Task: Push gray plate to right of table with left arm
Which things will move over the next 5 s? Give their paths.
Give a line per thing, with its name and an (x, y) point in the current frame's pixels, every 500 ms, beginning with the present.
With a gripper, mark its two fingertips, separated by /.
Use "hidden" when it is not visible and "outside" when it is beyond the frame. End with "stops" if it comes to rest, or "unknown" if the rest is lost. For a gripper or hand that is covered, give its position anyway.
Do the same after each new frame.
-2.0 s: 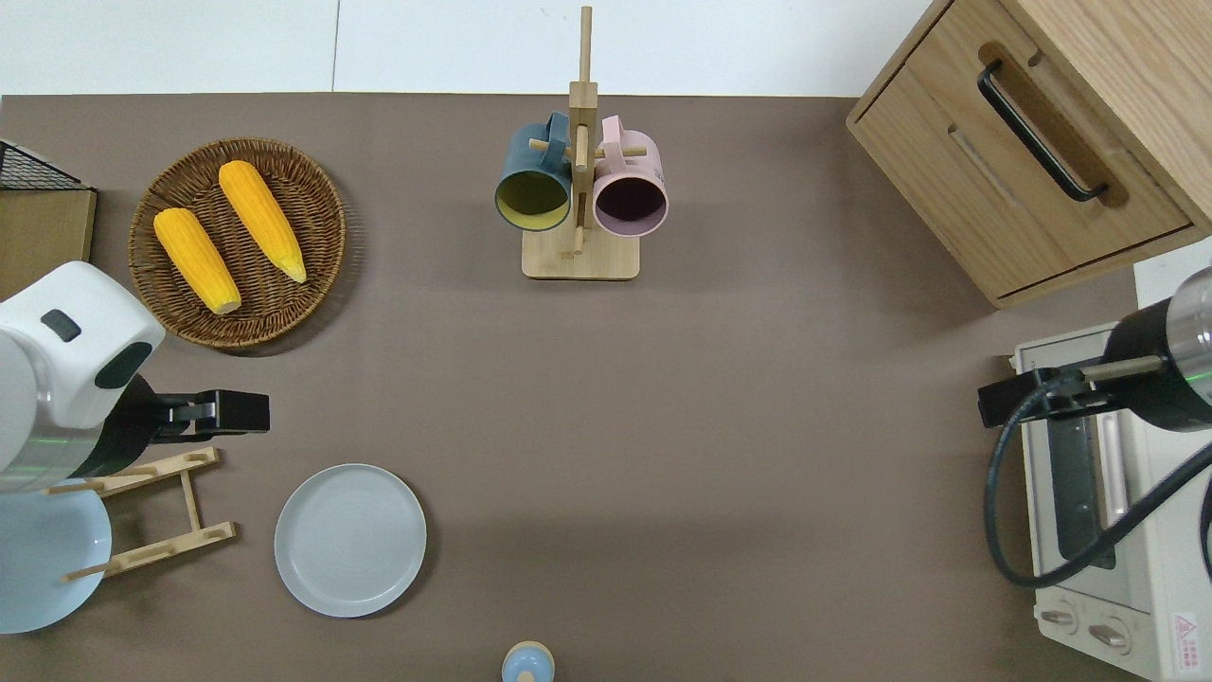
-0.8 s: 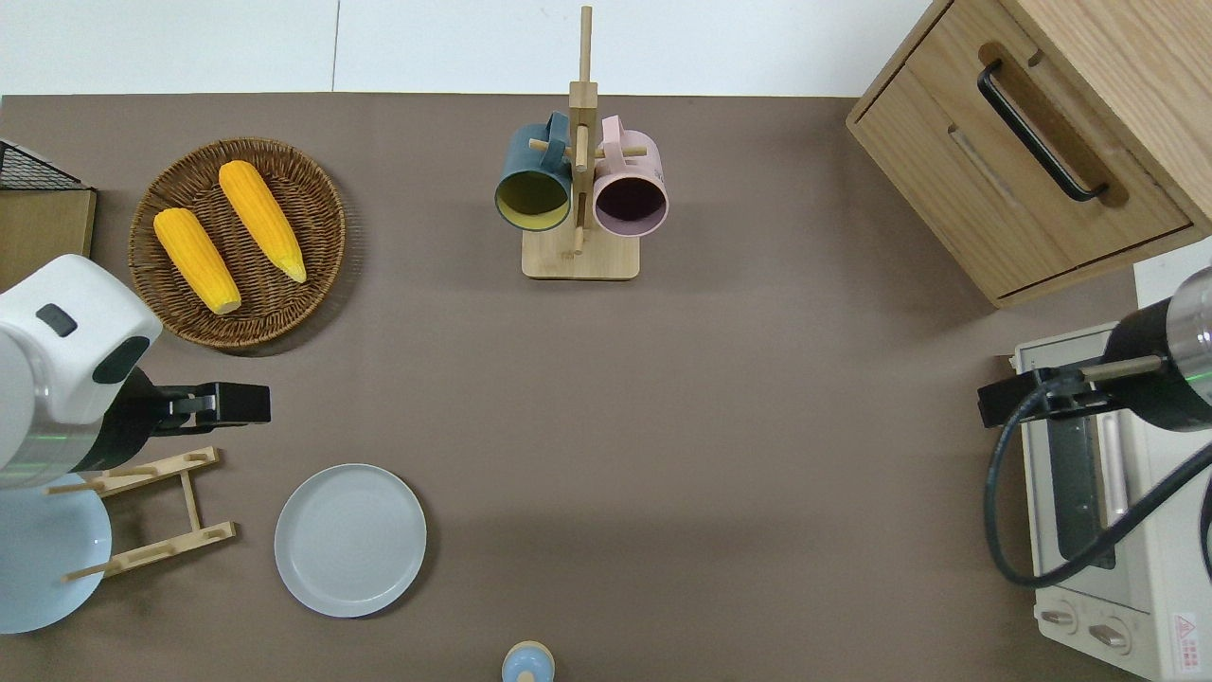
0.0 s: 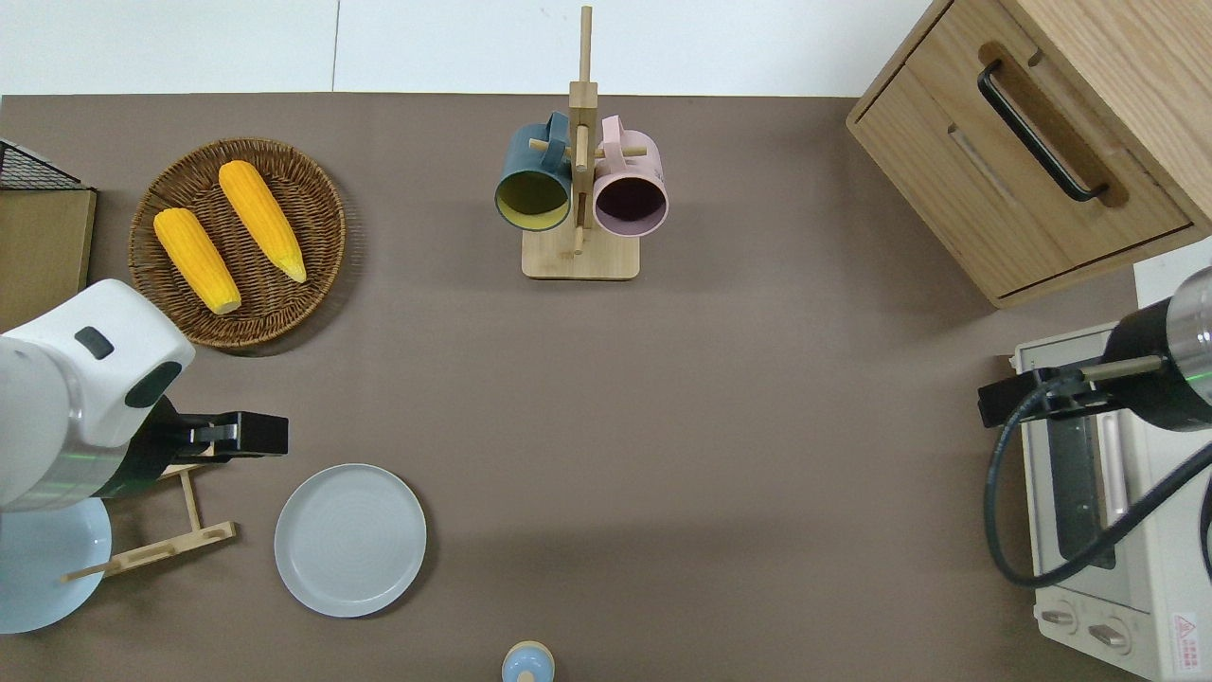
robot's left gripper: (286, 459)/(180, 466) (295, 503)/(190, 508) (304, 539)/(205, 542) (299, 556)/(206, 557) (299, 566)/(212, 566) (285, 555)/(202, 556) (285, 547)/(205, 550) (292, 535)/(215, 538) (295, 520)/(220, 524) (307, 516)/(236, 519) (314, 519)/(244, 522)

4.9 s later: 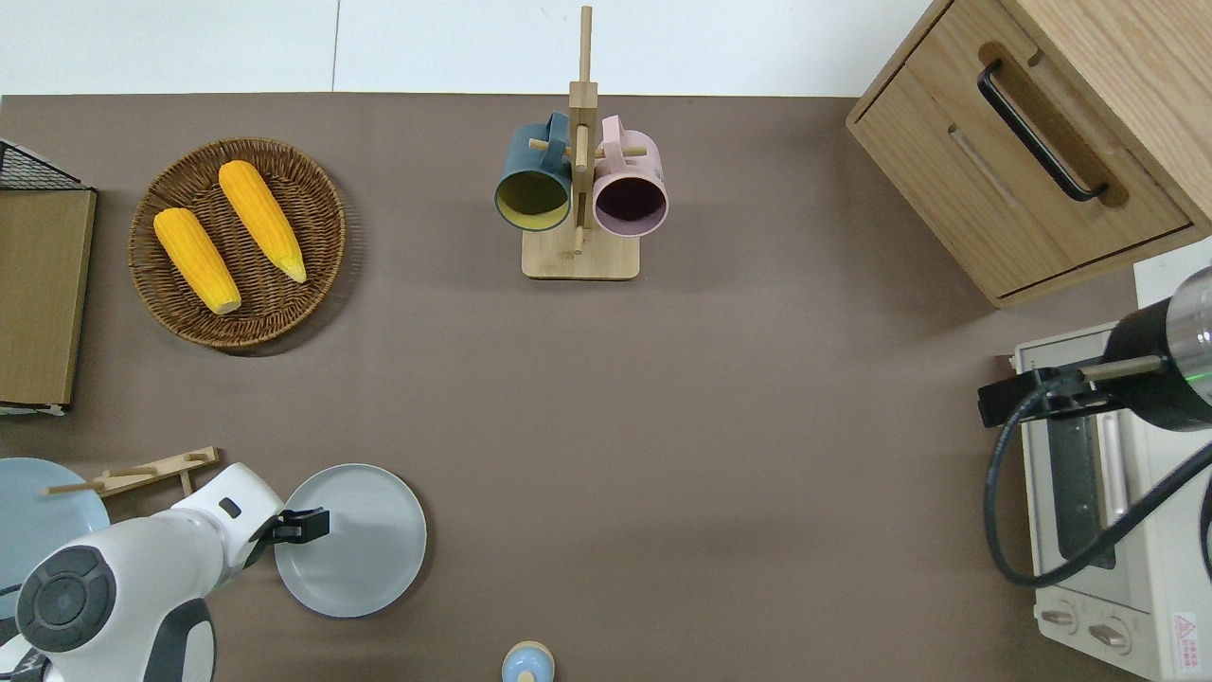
gray plate: (350, 540) (350, 540) (361, 517) (372, 515) (437, 515) (485, 522) (528, 520) (573, 517) (647, 500) (690, 489) (741, 488)
robot's left gripper: (313, 519)/(244, 522) (297, 519)/(270, 520) (286, 519)/(285, 519) (291, 519)/(290, 519) (361, 524)/(360, 524) (416, 536)/(415, 536) (466, 535)/(465, 535) (540, 524)/(539, 524) (601, 515)/(600, 515) (642, 509)/(642, 509) (687, 512)/(686, 512)

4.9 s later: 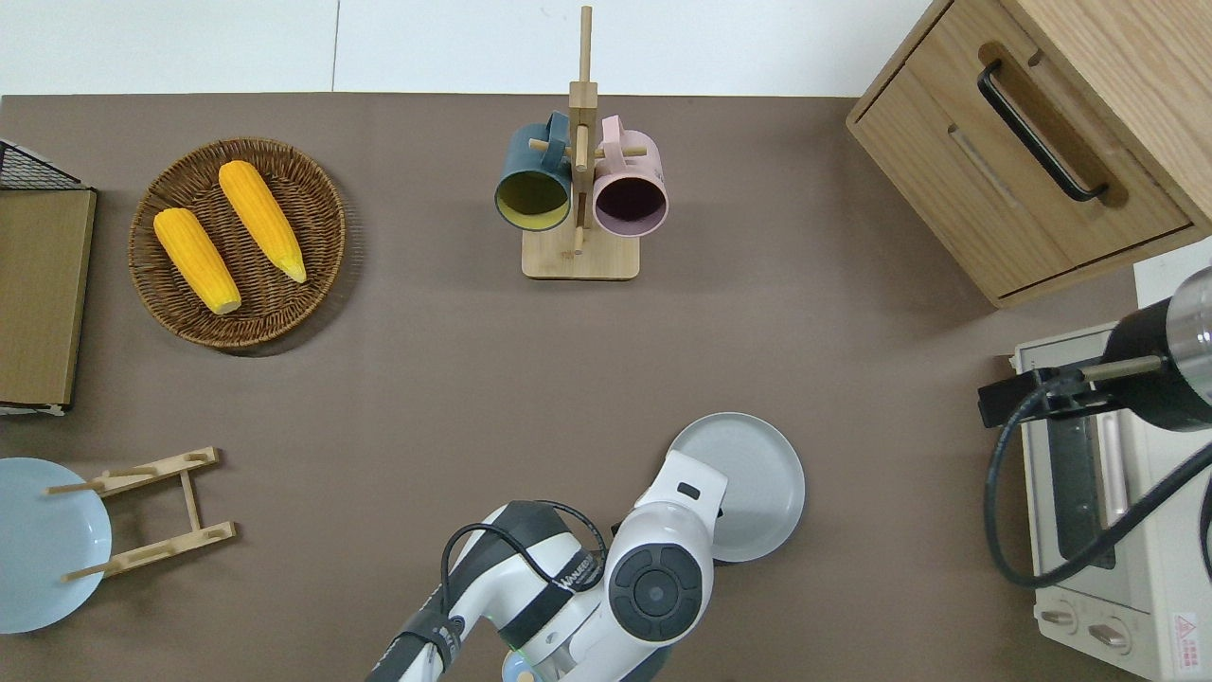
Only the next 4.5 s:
gray plate: (733, 487) (763, 491) (782, 489) stops
robot's left gripper: (676, 510)/(675, 511) (710, 512)/(709, 513) (729, 505)/(699, 515) (744, 499)/(678, 522) (692, 477)/(621, 496) (577, 466)/(494, 478) (481, 470)/(391, 477) (359, 474)/(265, 472) (255, 462)/(156, 456) (175, 460)/(74, 451)

